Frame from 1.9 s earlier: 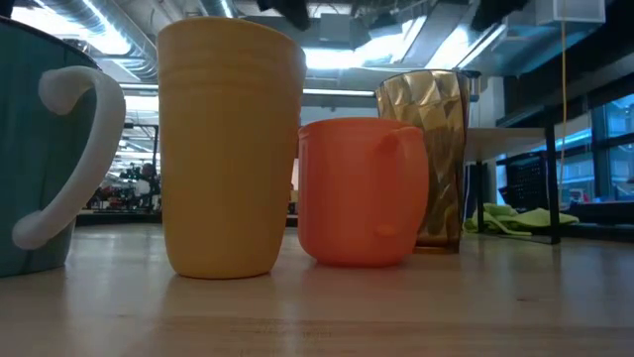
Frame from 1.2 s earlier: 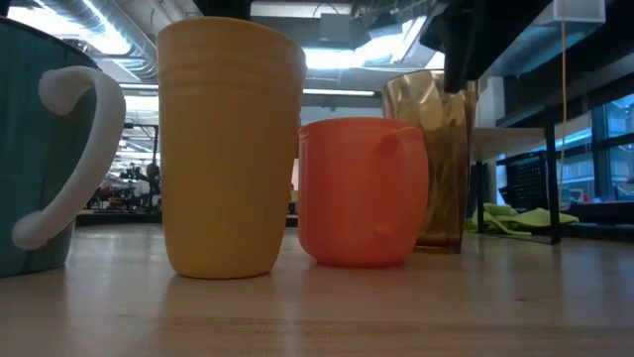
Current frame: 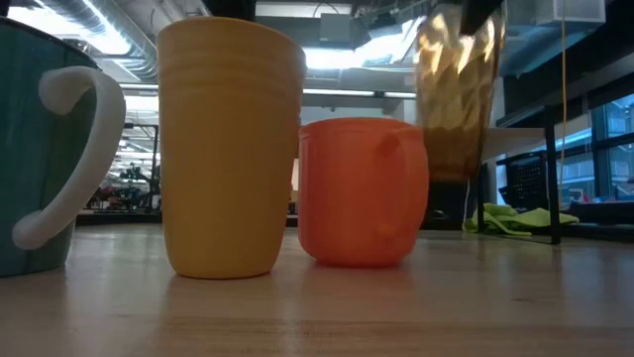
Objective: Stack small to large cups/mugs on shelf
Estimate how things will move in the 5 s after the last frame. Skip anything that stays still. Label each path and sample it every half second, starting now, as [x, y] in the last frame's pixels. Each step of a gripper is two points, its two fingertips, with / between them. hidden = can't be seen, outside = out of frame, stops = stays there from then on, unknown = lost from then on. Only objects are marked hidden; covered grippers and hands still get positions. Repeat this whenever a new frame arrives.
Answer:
gold faceted cup: [456, 93] [453, 30] [445, 53] [439, 72] [440, 72] [442, 71] [438, 72] stops
robot's left gripper: [249, 48]/[247, 47] [258, 47]/[256, 45] [257, 46]/[256, 45] [267, 60]/[267, 59] [268, 64]/[268, 64] [268, 64]/[267, 63] [279, 59]/[277, 57] [287, 57]/[285, 52] [290, 59]/[288, 56] stops
robot's right gripper: [474, 28]/[473, 29] outside [433, 19]/[433, 20] [433, 31]/[433, 32] [432, 32]/[433, 33] [434, 30]/[435, 31] [433, 29]/[436, 31] [430, 29]/[437, 34] [430, 30]/[435, 33] [431, 27]/[437, 32] [434, 18]/[440, 25]

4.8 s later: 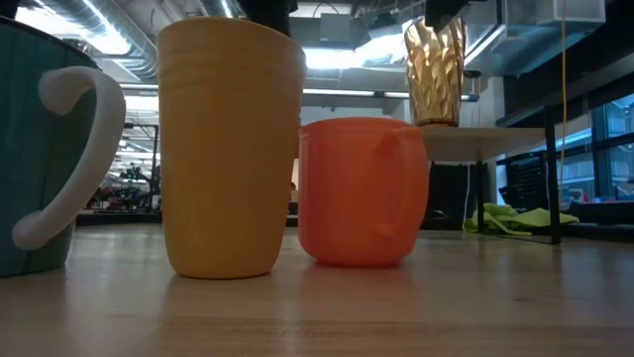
gold faceted cup: [435, 72] [435, 72] [435, 71] [435, 71] [435, 71] [436, 72] [441, 73] [447, 74] [452, 76] stops
robot's left gripper: [290, 60]/[288, 56] [302, 55]/[301, 51] [324, 55]/[323, 50] [386, 54]/[387, 51] [389, 85]/[391, 83] [396, 102]/[398, 100] [408, 89]/[410, 87] [420, 100]/[422, 98] [431, 104]/[433, 101] [394, 94]/[395, 92] outside
robot's right gripper: [432, 23]/[439, 29] [435, 14]/[441, 22] outside outside outside outside outside outside outside [517, 36]/[518, 36] [487, 41]/[488, 41]

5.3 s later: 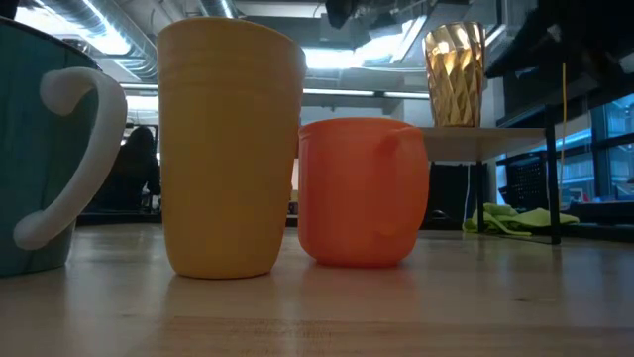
robot's left gripper: outside outside outside outside outside outside [416, 73]/[416, 73] [424, 113]/[425, 113] [418, 106]/[418, 106] [430, 113]/[430, 113] [439, 117]/[439, 117]
robot's right gripper: [492, 72]/[492, 72] [486, 84]/[486, 84] [477, 81]/[478, 81] [473, 83]/[473, 83] [470, 88]/[470, 89] [466, 62]/[466, 63] outside outside stops

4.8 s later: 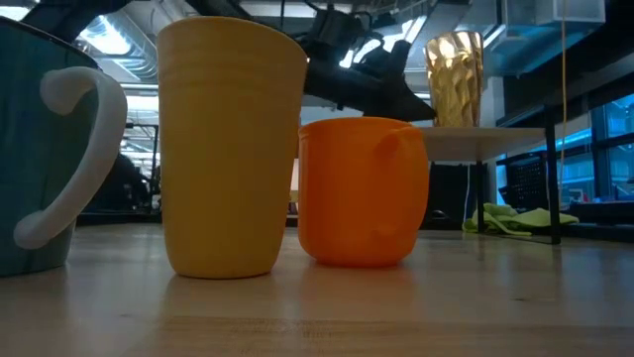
robot's left gripper: [438, 114]/[438, 114] [440, 112]/[440, 112] [446, 115]/[447, 115] [430, 111]/[430, 111] [367, 53]/[368, 52] [325, 4]/[325, 3] outside outside outside [253, 2]/[253, 1] [191, 36]/[191, 29]
robot's right gripper: outside outside outside outside outside [501, 37]/[501, 37] [425, 59]/[425, 59] outside outside outside outside

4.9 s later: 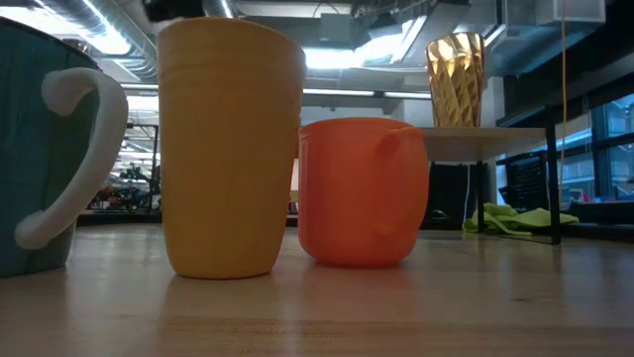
yellow plastic cup: [229, 148] [229, 148] [229, 148] [225, 148] [245, 125] [285, 87] [324, 50] [349, 62] [352, 76] [346, 76] [339, 85]
orange mug: [363, 191] [363, 191] [363, 191] [363, 191] [369, 192] [380, 192] [391, 193] stops
robot's left gripper: [201, 22]/[201, 18] [192, 33]/[192, 15] [192, 57]/[192, 38] [203, 99]/[204, 86] [218, 90]/[218, 88] [238, 64]/[238, 64] outside [352, 32]/[352, 32] [335, 56]/[335, 56] [333, 56]/[333, 56] [328, 61]/[328, 61]

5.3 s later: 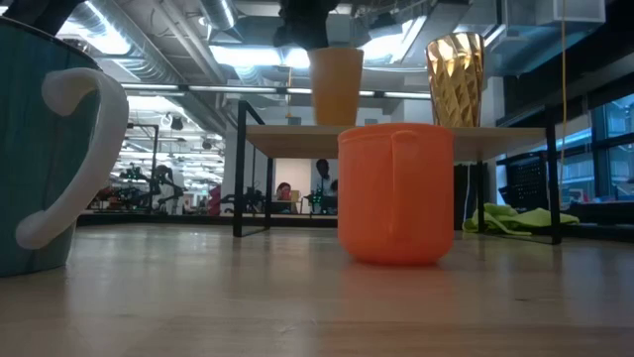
yellow plastic cup: [336, 87] [340, 89] [337, 90] [334, 91] [332, 92] [332, 92] [332, 92] [331, 93] [330, 93] [342, 94] [362, 96]
robot's left gripper: [327, 62]/[328, 61] [329, 63]/[332, 61] [326, 67]/[329, 64] [306, 22]/[307, 18] outside outside [212, 8]/[211, 5] [212, 19]/[211, 16] [216, 22]/[215, 20] stops
robot's right gripper: outside outside outside outside outside [336, 11]/[339, 17] [347, 37]/[348, 42] [334, 53]/[334, 55] [335, 43]/[337, 46] [335, 74]/[336, 75] [355, 79]/[355, 79]

